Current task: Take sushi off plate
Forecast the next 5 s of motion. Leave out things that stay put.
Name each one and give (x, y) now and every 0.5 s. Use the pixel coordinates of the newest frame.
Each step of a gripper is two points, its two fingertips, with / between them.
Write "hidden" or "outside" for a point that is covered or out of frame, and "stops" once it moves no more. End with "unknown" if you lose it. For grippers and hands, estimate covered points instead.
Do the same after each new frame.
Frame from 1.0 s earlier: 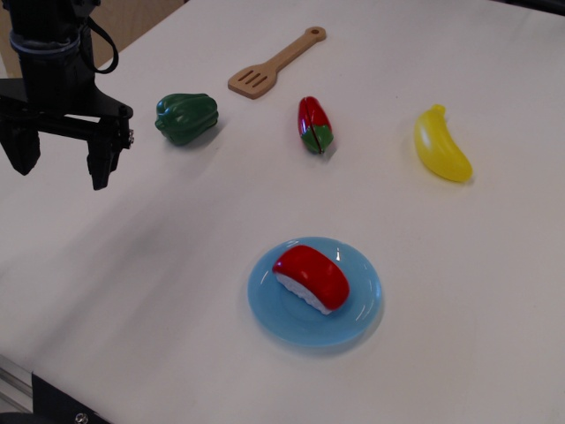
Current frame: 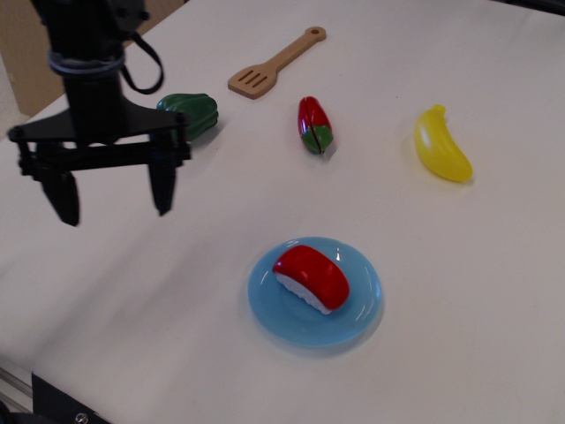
red and white toy sushi: (311, 279) (311, 279) (311, 279) (311, 279) (311, 280) (312, 285) (283, 223) (236, 190) (234, 166) (232, 172) (232, 173)
black robot gripper: (72, 224)/(163, 215) (180, 255)/(262, 227) (235, 283)/(308, 255) (260, 286)/(327, 256) (264, 296)/(328, 266) (275, 291)/(323, 269) (247, 232)/(290, 206) (204, 201)/(240, 175) (205, 174)/(237, 152) (200, 177)/(249, 148) (171, 134)/(237, 104)

